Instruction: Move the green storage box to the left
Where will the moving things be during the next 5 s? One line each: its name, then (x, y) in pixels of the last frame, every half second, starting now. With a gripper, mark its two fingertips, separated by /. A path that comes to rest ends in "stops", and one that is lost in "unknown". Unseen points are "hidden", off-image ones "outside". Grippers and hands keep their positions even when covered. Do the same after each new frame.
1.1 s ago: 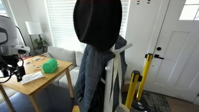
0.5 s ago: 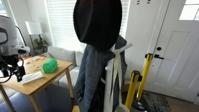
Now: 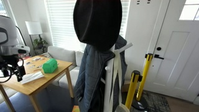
gripper: (21, 81)/(9, 77) (30, 68)/(19, 65) (41, 59)/(34, 58) (44, 59)/(37, 59) (47, 61)/(40, 60) (51, 61)/(44, 61) (53, 62)/(45, 62) (53, 65)/(46, 65) (54, 66)/(46, 66) stops

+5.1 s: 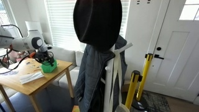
green storage box: (49, 65) (41, 62) (30, 60) (22, 60) (21, 62) (13, 66) (12, 67) (13, 69) stops
gripper: (53, 66)/(46, 66) (45, 63)/(39, 63) (32, 61)/(28, 60) (23, 62)/(21, 60) (22, 64)/(20, 61) (13, 67)/(12, 65) (12, 69)/(12, 66) (12, 70)/(12, 68) (11, 70)/(11, 67) (11, 68)/(11, 65) (9, 63)/(7, 60)

